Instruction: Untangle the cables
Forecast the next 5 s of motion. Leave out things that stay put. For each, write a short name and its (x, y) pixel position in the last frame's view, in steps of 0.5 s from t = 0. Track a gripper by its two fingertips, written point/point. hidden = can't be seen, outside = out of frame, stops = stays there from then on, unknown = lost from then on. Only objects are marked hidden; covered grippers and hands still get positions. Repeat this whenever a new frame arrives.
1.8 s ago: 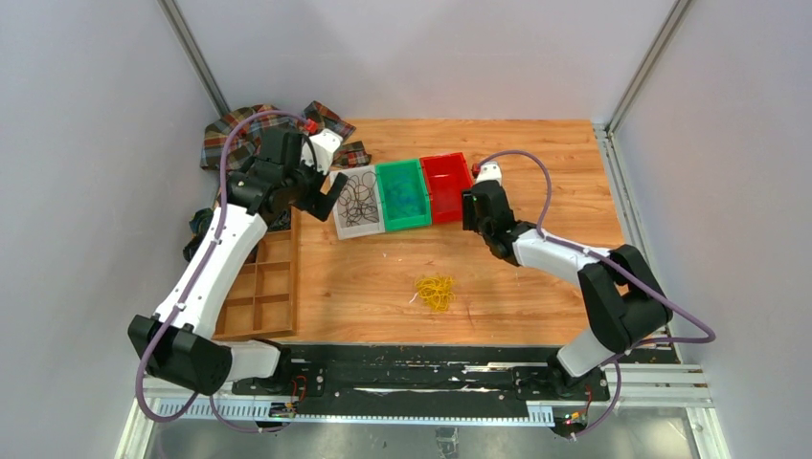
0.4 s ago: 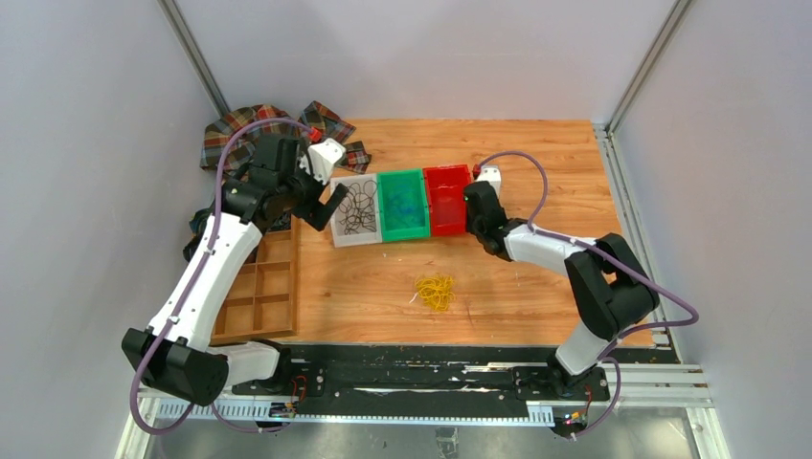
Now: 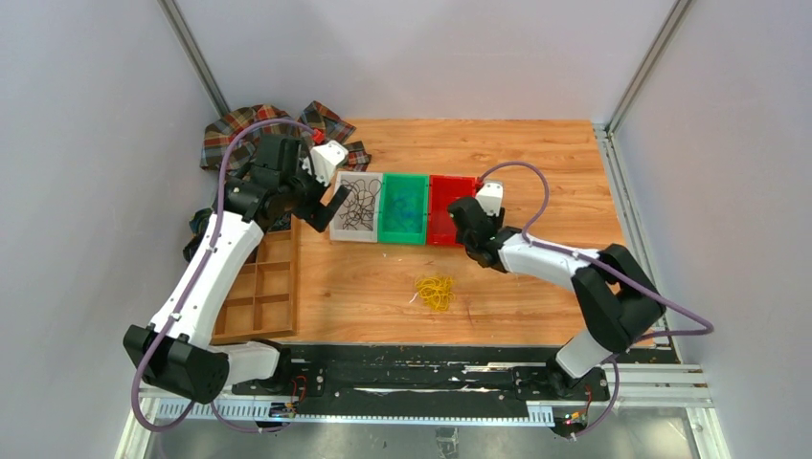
yellow cable: (435, 293) (435, 293) (428, 297) (407, 275) (391, 263) (386, 264) (382, 265) (376, 265) (360, 260) stops
yellow cable: (435, 293) (435, 293) (428, 297) (407, 275) (391, 263) (386, 264) (382, 265) (376, 265) (360, 260) stops
yellow cable bundle: (435, 293) (435, 293) (428, 297) (407, 275) (391, 263) (386, 264) (382, 265) (376, 265) (360, 261) stops
robot's left gripper: (302, 191)/(332, 215) (305, 196)/(334, 221) (308, 201)/(335, 229) (316, 209)/(341, 238) (336, 218)/(356, 244) (361, 234)/(376, 260) (369, 247)/(371, 251) (364, 241)/(364, 241) (360, 236)/(360, 236) (361, 240)/(361, 240) (362, 243)/(362, 243)
robot's right gripper: (467, 229)/(486, 232) (434, 273)/(451, 264) (423, 291)/(425, 289) (409, 268)/(409, 268) (394, 258)/(394, 258) (387, 255)/(387, 255) (384, 258)/(385, 258) (387, 264)/(390, 263) (386, 260)/(399, 249) (359, 247)/(370, 236) (356, 240)/(365, 233)

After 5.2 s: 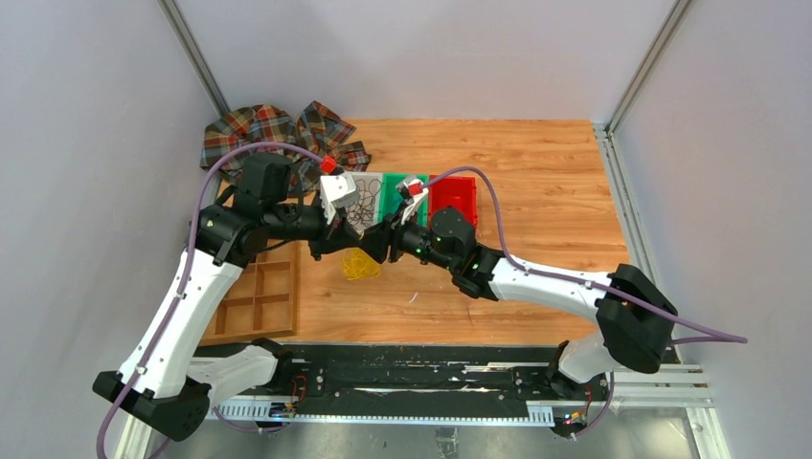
yellow cable: (362, 262) (367, 260) (370, 261) (363, 231) (357, 231) (352, 239) (352, 230) (402, 224) (453, 213) stops
yellow cable: (362, 262) (369, 262) (398, 291) (386, 299) stops
yellow cable bundle: (362, 264) (369, 262) (398, 291) (386, 299) stops
robot's left gripper: (361, 242)/(361, 242) (357, 235)/(357, 235) (346, 221)/(346, 221) (330, 188)/(330, 188) (335, 205)/(335, 205) (341, 217)/(341, 217) (342, 222)/(343, 223) (332, 201)/(350, 241) (328, 202)/(347, 241) (328, 206)/(346, 245) (333, 226)/(347, 262)
robot's right gripper: (353, 240)/(363, 232) (366, 255)/(376, 248) (394, 273)/(406, 267) (412, 280)/(424, 274) (393, 233)/(413, 219) (346, 246)/(361, 220) (335, 225)/(337, 221) (410, 193)/(411, 192) (449, 196)/(449, 196) (448, 199)/(460, 197) (455, 194)/(468, 193)

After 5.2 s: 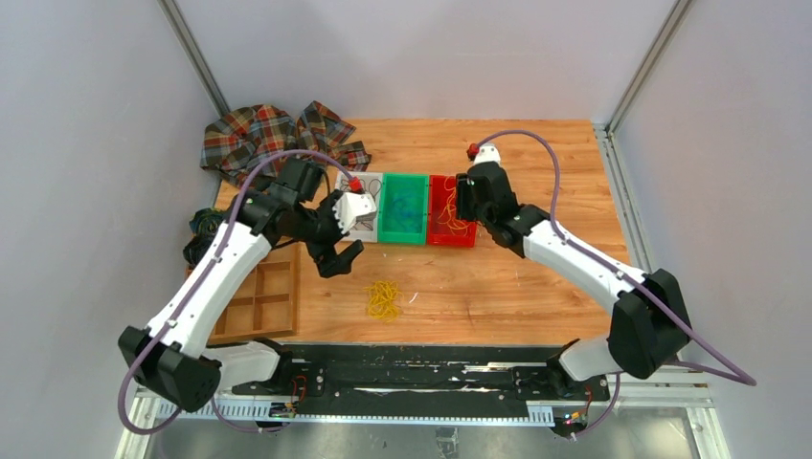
yellow cable: (383, 301) (383, 301) (383, 301) (383, 301) (383, 301) (383, 299) (377, 286) (375, 279) (376, 279) (370, 275) (362, 271)
yellow cable bundle: (383, 301) (383, 301) (383, 301) (383, 301) (383, 301) (383, 299) (377, 287) (375, 280) (376, 281) (370, 279) (365, 279)
robot's left gripper: (338, 237)/(351, 270) (355, 262)/(362, 286) (365, 275)/(369, 287) (365, 274)/(369, 290) (366, 277)/(370, 292) (369, 283)/(370, 283) (367, 243)/(367, 243) (363, 252)/(363, 252) (362, 252)/(362, 252) (367, 254)/(367, 254) (363, 240)/(363, 240)
robot's right gripper: (457, 202)/(469, 201) (452, 233)/(461, 231) (452, 227)/(457, 226) (452, 227)/(456, 226) (451, 228)/(455, 227) (453, 226)/(454, 226) (410, 238)/(422, 231) (368, 252)/(379, 242) (361, 250)/(372, 239) (359, 246)/(371, 234) (366, 258)/(378, 249)

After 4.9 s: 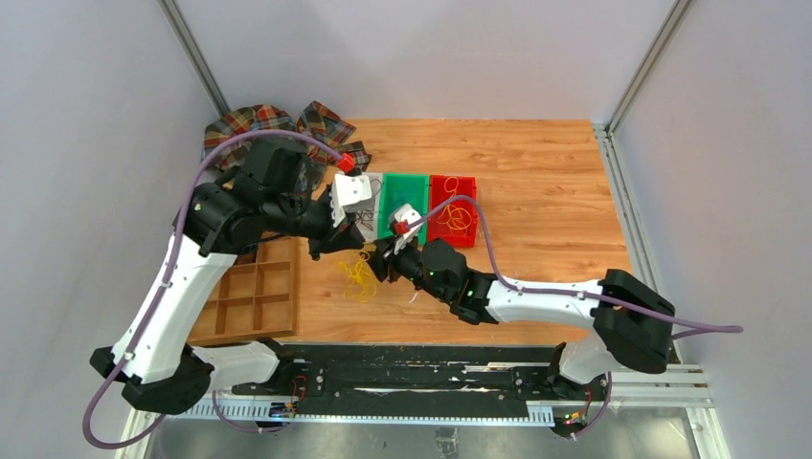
yellow cable: (359, 273) (378, 264) (348, 214) (307, 154) (288, 146) (318, 164) (300, 153) (269, 144) (250, 149) (345, 170) (345, 167)
yellow cable bundle: (359, 278) (394, 283) (404, 297) (375, 289) (318, 266) (382, 298) (365, 295) (356, 291) (372, 293) (378, 299) (378, 299)
robot's left gripper: (364, 245)/(364, 245) (352, 222)/(352, 222) (316, 167)/(316, 167) (266, 113)/(266, 113) (269, 108)/(269, 108) (277, 115)/(277, 115) (258, 105)/(258, 105) (229, 84)/(229, 84) (160, 41)/(160, 41) (301, 101)/(301, 101) (290, 75)/(290, 75)
robot's right gripper: (361, 251)/(373, 241) (384, 265)/(394, 258) (399, 277)/(409, 271) (411, 288)/(421, 283) (395, 267)/(409, 257) (329, 248)/(342, 231) (333, 264)/(340, 255) (355, 280)/(359, 276) (378, 289)/(386, 282) (376, 256)/(399, 232) (403, 272)/(429, 250)

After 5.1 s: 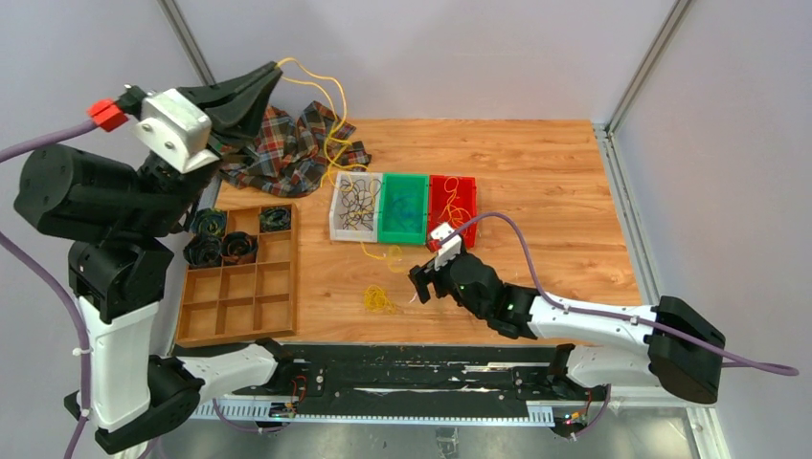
yellow cable: (345, 166) (304, 134) (348, 165) (354, 174) (368, 197) (393, 191) (453, 184) (450, 194) (449, 204) (452, 217) (453, 217)
robot's left gripper: (279, 64)/(279, 64) (267, 58)/(267, 58) (316, 99)/(316, 99) (323, 112)/(323, 112) (326, 120)/(326, 120) (343, 151)/(345, 153) (335, 191)/(357, 231) (329, 209)/(351, 248) (316, 206)/(339, 245) stops
robot's right gripper: (410, 273)/(437, 253) (411, 245)/(441, 225) (358, 217)/(380, 185) (342, 203)/(365, 173) (346, 182)/(349, 179) (399, 150)/(400, 149) (456, 150)/(457, 150) (456, 130)/(457, 130) (463, 170)/(464, 169) (461, 197)/(462, 197) (456, 212)/(464, 211)

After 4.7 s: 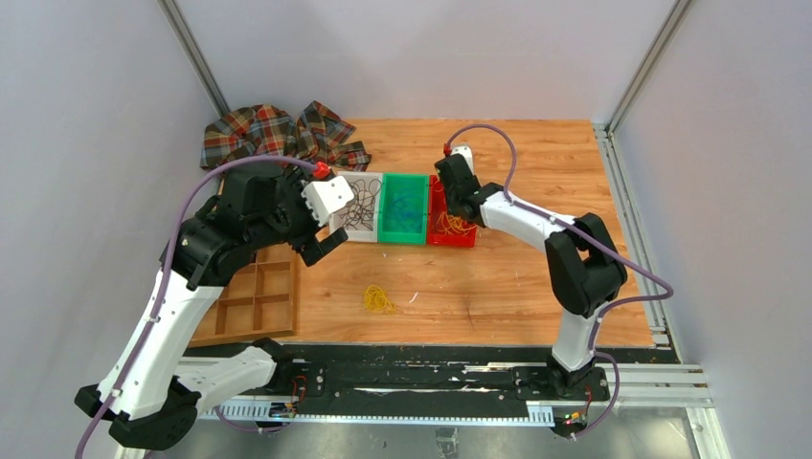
yellow cable bundle: (378, 299) (378, 299) (378, 299) (378, 299) (378, 299) (376, 301) (374, 302) (370, 297) (366, 291) (363, 286) (359, 284)
robot's left gripper: (315, 199)/(338, 239) (315, 201)/(337, 241) (328, 222)/(345, 261) (348, 259)/(358, 290) (322, 231)/(339, 261) (318, 225)/(336, 259) (328, 236)/(343, 269) (327, 239)/(342, 272) (333, 247)/(346, 280) (348, 254)/(356, 275) (354, 263)/(357, 273)
robot's right gripper: (460, 204)/(460, 204) (453, 204)/(464, 202) (448, 201)/(456, 200) (427, 233)/(442, 227) (366, 281)/(375, 270) (369, 296)/(371, 292) (367, 284)/(368, 283) (373, 297)/(378, 290) (373, 285)/(373, 284) (366, 276)/(366, 276) (361, 273)/(362, 272)

